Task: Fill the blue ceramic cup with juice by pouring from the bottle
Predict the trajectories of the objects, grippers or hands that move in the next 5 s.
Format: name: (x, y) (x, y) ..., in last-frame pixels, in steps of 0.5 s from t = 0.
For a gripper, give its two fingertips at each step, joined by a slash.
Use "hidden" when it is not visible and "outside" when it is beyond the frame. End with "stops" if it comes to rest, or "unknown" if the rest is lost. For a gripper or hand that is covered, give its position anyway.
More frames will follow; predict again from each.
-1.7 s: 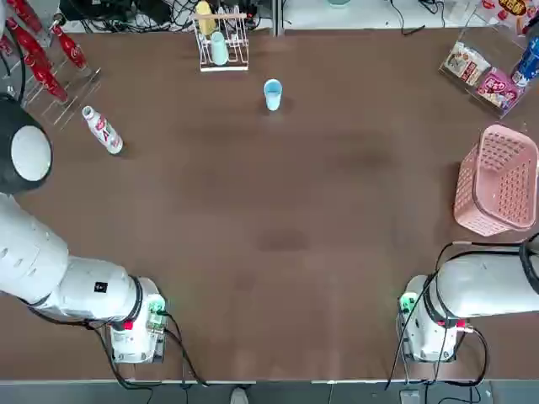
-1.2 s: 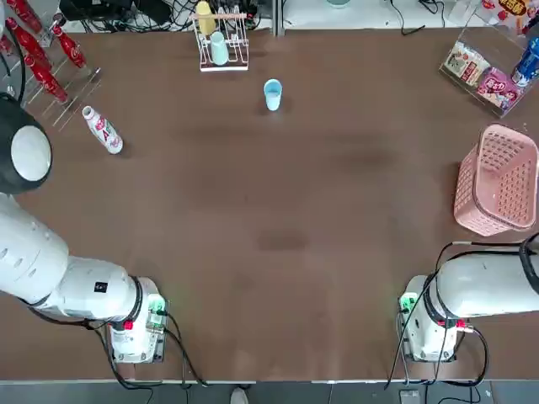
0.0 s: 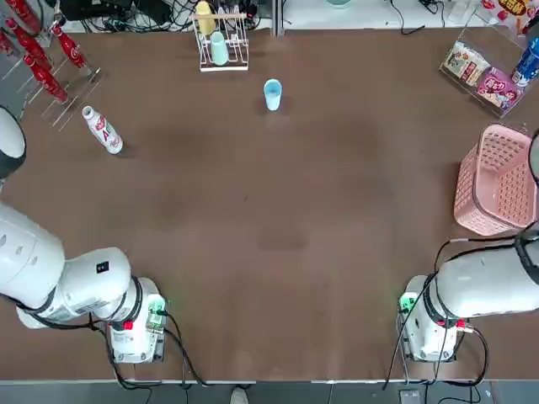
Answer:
white juice bottle with pink label: (104, 130) (104, 130) (104, 130) (104, 130) (104, 130) (104, 130) (105, 130) (106, 130) (108, 130) (123, 112) (141, 90)
left gripper: outside outside (35, 64)/(39, 40) (55, 93)/(56, 69) (71, 119)/(72, 94) (84, 131)/(84, 105) (97, 137)/(95, 112) (107, 139)/(106, 117) (115, 140)/(116, 120) (130, 122)/(130, 104) (148, 100)/(144, 83)
right gripper: outside outside (346, 55)/(350, 33) (323, 85)/(328, 64) (309, 104)/(312, 83) (296, 104)/(301, 83) (288, 101)/(293, 80) (284, 103)/(287, 82) (280, 108)/(284, 87) (278, 110)/(281, 89) (276, 112)/(279, 90)

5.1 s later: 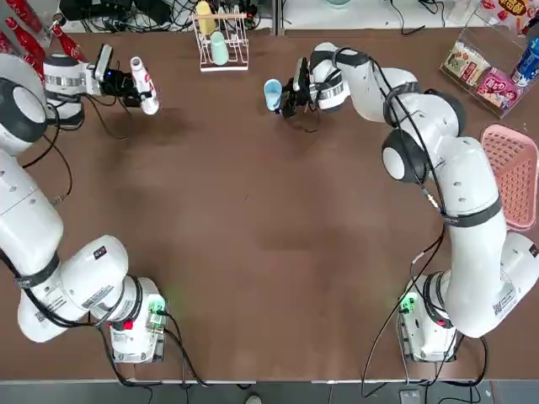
white juice bottle with pink label: (145, 86) (170, 76) (193, 71) (207, 66) (220, 64) (229, 66) (235, 70) (238, 72) (241, 74) (244, 76) (244, 79)
left gripper: (152, 95)/(147, 78) (177, 85)/(173, 68) (200, 80)/(196, 63) (214, 76)/(212, 58) (226, 74)/(225, 56) (235, 76)/(233, 58) (240, 79)/(238, 61) (243, 82)/(241, 63) (246, 84)/(244, 65) (247, 86)/(245, 68) (247, 89)/(244, 71)

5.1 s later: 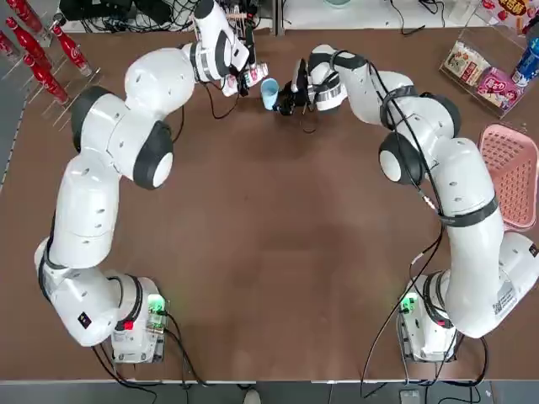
white juice bottle with pink label: (243, 80) (243, 82) (242, 82) (241, 82) (241, 81) (240, 78) (240, 75) (242, 75) (245, 77) (244, 72) (233, 54)
left gripper: (247, 90)/(244, 72) (245, 93)/(243, 73) (244, 93)/(243, 73) (242, 93)/(242, 73) (241, 92)/(241, 72) (241, 89)/(241, 70) (240, 87)/(241, 67) (241, 88)/(242, 67) (247, 89)/(246, 68) (248, 83)/(246, 63) (240, 65)/(236, 45)

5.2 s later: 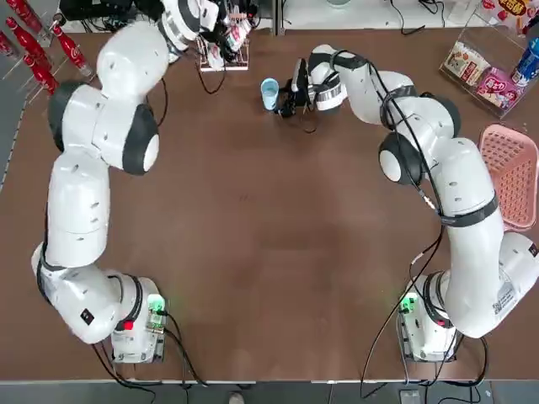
white juice bottle with pink label: (227, 45) (199, 46) (168, 56) (138, 72) (120, 89) (120, 108) (126, 112) (129, 114) stops
left gripper: (234, 56)/(231, 35) (206, 56)/(203, 37) (175, 67)/(172, 47) (146, 82)/(142, 63) (128, 98)/(122, 80) (127, 115)/(119, 93) (133, 119)/(125, 97) (135, 121)/(130, 102) (136, 122)/(134, 105) (135, 124)/(135, 103) (132, 126)/(133, 100)
right gripper: (274, 111)/(278, 90) (278, 106)/(283, 84) (292, 94)/(297, 71) (313, 76)/(318, 54) (329, 54)/(334, 34) (341, 33)/(343, 12) outside outside outside outside outside

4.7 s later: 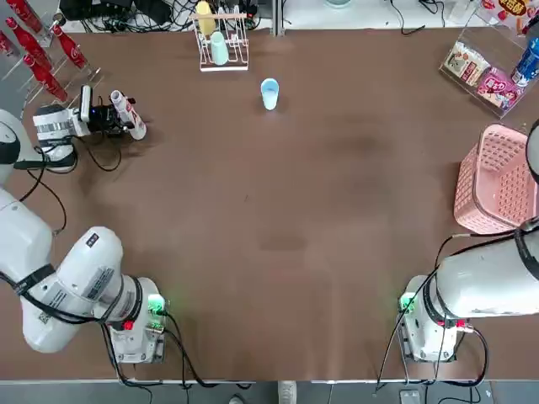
left gripper: (134, 125)/(135, 101) (131, 127)/(132, 100) (125, 131)/(126, 104) (119, 136)/(121, 108) (104, 130)/(106, 101) (78, 108)/(82, 78) outside outside outside outside outside

